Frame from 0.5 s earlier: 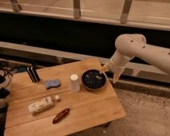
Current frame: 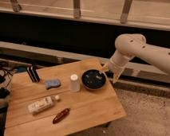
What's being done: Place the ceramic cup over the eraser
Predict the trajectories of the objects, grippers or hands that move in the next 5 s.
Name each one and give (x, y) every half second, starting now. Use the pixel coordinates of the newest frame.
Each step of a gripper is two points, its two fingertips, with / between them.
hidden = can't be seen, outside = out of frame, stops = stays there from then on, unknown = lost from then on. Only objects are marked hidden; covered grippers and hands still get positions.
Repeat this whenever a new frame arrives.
robot's right gripper: (101, 75)/(115, 84) (101, 75)/(115, 84) (101, 75)/(115, 84) (102, 76)/(113, 83) (97, 75)/(107, 81) (98, 74)/(102, 76) (96, 73)/(98, 74) (94, 72)/(96, 73) (92, 71)/(94, 72) (91, 71)/(93, 71) (90, 69)/(93, 70)

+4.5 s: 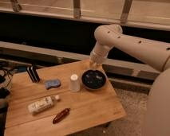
robot's right gripper: (91, 71)/(93, 71) (90, 69)/(93, 70) (79, 71)/(92, 75) (74, 69)/(90, 75) (78, 73)/(87, 75) (67, 74)/(84, 77) (62, 78)/(78, 81) (63, 79)/(79, 82) (64, 80)/(81, 83) (64, 81)/(81, 84) (63, 79)/(80, 82)

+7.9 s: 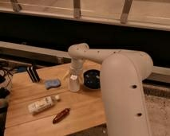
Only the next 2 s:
robot's right gripper: (66, 83)/(82, 84) (63, 78)/(80, 79) (63, 78)/(79, 78) (63, 79)/(80, 79) (64, 80)/(80, 80)

